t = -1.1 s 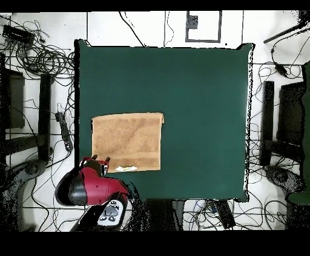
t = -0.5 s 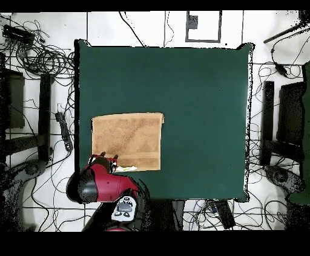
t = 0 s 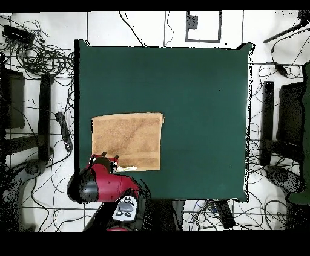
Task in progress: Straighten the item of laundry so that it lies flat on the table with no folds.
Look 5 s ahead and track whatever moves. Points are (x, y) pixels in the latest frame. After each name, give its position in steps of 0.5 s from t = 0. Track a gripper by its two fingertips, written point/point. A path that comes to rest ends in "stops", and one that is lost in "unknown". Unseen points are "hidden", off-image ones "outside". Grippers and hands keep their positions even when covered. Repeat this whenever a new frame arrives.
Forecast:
gripper: (105, 152)/(114, 155) (105, 153)/(114, 155) (104, 154)/(113, 156) (103, 158)/(112, 160) (101, 163)/(110, 165) (95, 173)/(104, 174) (100, 178)/(109, 179) (104, 181)/(114, 183) stops

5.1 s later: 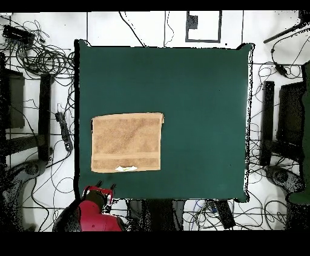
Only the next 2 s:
gripper: (103, 181)/(112, 183) (104, 179)/(113, 181) (107, 177)/(117, 180) (112, 175)/(121, 177) (128, 167)/(138, 169)

